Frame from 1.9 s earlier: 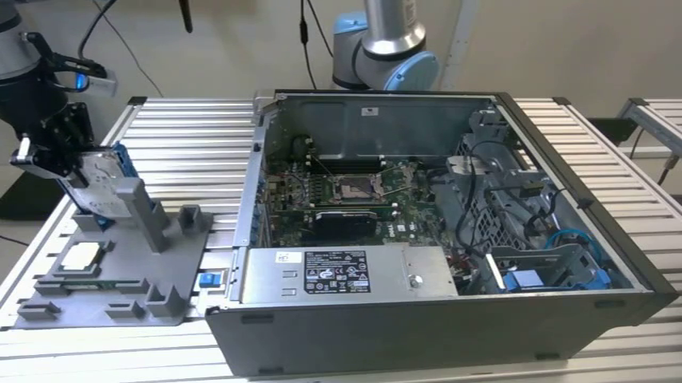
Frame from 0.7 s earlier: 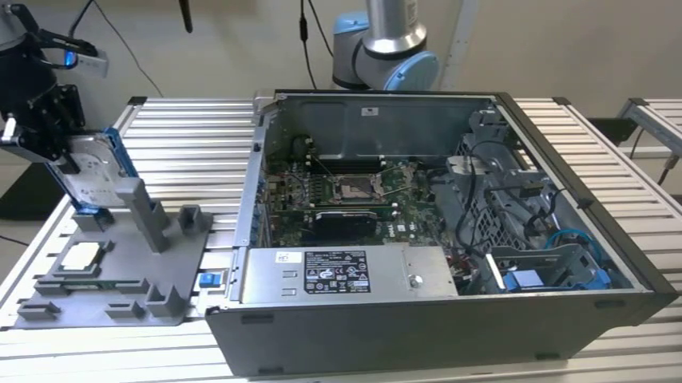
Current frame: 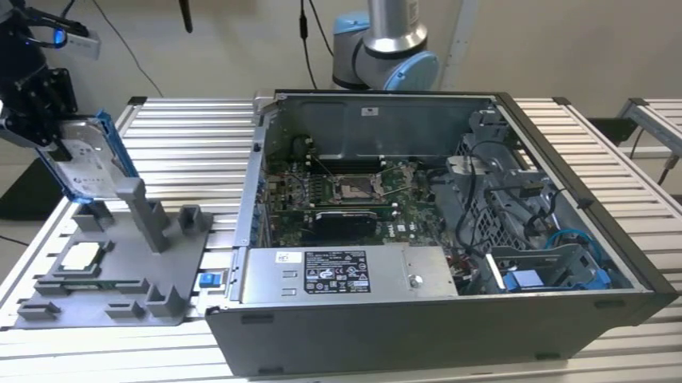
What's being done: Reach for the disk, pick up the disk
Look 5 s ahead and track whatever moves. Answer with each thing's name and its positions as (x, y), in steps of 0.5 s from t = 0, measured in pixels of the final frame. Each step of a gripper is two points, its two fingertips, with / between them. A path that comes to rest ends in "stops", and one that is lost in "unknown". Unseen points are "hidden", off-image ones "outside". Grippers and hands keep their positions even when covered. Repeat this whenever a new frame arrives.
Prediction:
hard disk in blue caddy: (91, 162) (87, 154) (82, 147) (78, 139) (72, 131) (67, 122) (62, 113) (56, 104) (51, 94) (45, 83) (37, 68)
gripper: (70, 156)/(70, 156) (66, 149)/(66, 149) (61, 141)/(61, 141) (56, 133)/(56, 133) (50, 124)/(50, 124) (44, 115)/(44, 115) (39, 107)/(39, 107) (32, 95)/(32, 95) (24, 84)/(24, 84) (19, 75)/(19, 75) (10, 61)/(10, 61)

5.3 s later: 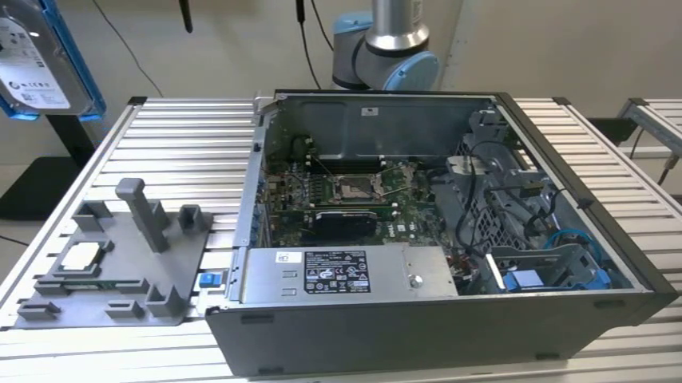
hard disk in blue caddy: (32, 60) (23, 43) (17, 34) (14, 27) (19, 24) (30, 24) (41, 24) (54, 23) (70, 23) (86, 23) (106, 23)
gripper: (2, 49)/(2, 49) outside outside outside outside outside (5, 8)/(5, 8) (21, 8)/(21, 8) (38, 8)/(38, 8) (56, 8)/(56, 8) (79, 8)/(79, 8)

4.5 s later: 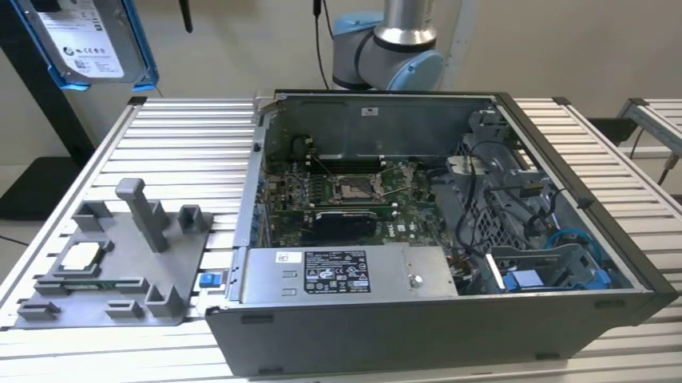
hard disk in blue caddy: (86, 23) (106, 23) (127, 23) (148, 23) (166, 23) (185, 23) (205, 23) (225, 23) (244, 23) (265, 23) (287, 23)
gripper: (56, 8)/(56, 8) (79, 8)/(79, 8) (102, 9)/(102, 9) (124, 9)/(124, 9) (144, 9)/(144, 9) (165, 10)/(165, 10) (185, 10)/(185, 10) (206, 11)/(206, 11) (227, 11)/(227, 11) (249, 11)/(249, 11) (270, 12)/(270, 12)

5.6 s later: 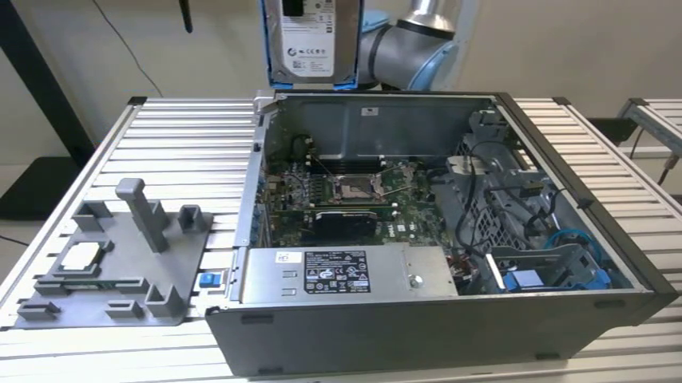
hard disk in blue caddy: (312, 23) (332, 23) (353, 23) (373, 23) (393, 23) (412, 23) (431, 23) (450, 23) (469, 23) (488, 23) (503, 23)
gripper: (295, 12)/(295, 12) (316, 13)/(316, 13) (336, 13)/(336, 13) (357, 13)/(357, 13) (377, 14)/(377, 14) (396, 14)/(396, 14) (416, 15)/(416, 15) (435, 15)/(435, 15) (454, 15)/(454, 15) (473, 16)/(473, 16) (492, 16)/(492, 16)

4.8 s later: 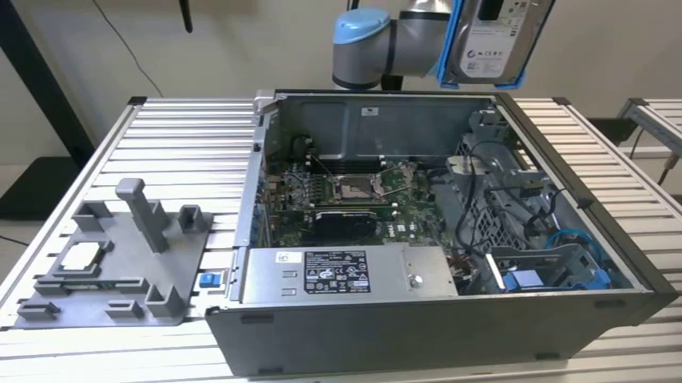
hard disk in blue caddy: (499, 23) (510, 23) (520, 24) (524, 29) (528, 33) (532, 37) (538, 42) (545, 47) (553, 54) (561, 60) (570, 71)
gripper: (484, 16)/(484, 16) (501, 16)/(501, 16) (506, 17)/(506, 17) (507, 17)/(507, 17) (511, 21)/(511, 21) (517, 26)/(517, 26) (523, 31)/(523, 31) (530, 34)/(530, 34) (537, 40)/(537, 40) (547, 50)/(547, 50) (556, 60)/(556, 60)

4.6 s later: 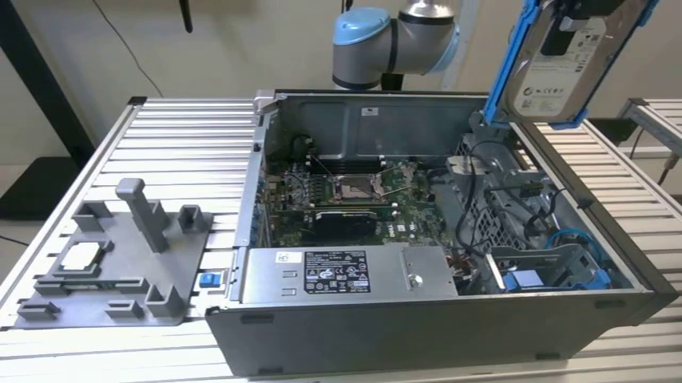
hard disk in blue caddy: (563, 62) (572, 73) (581, 85) (592, 101) (601, 121) (606, 139) (613, 161) (613, 180) (607, 189) stops
gripper: (549, 52)/(549, 52) (558, 62)/(558, 62) (568, 75)/(568, 75) (580, 91)/(580, 91) (591, 109)/(591, 109) (595, 128)/(595, 128) (605, 152)/(605, 152) (605, 170)/(605, 170) (599, 179)/(599, 179) stops

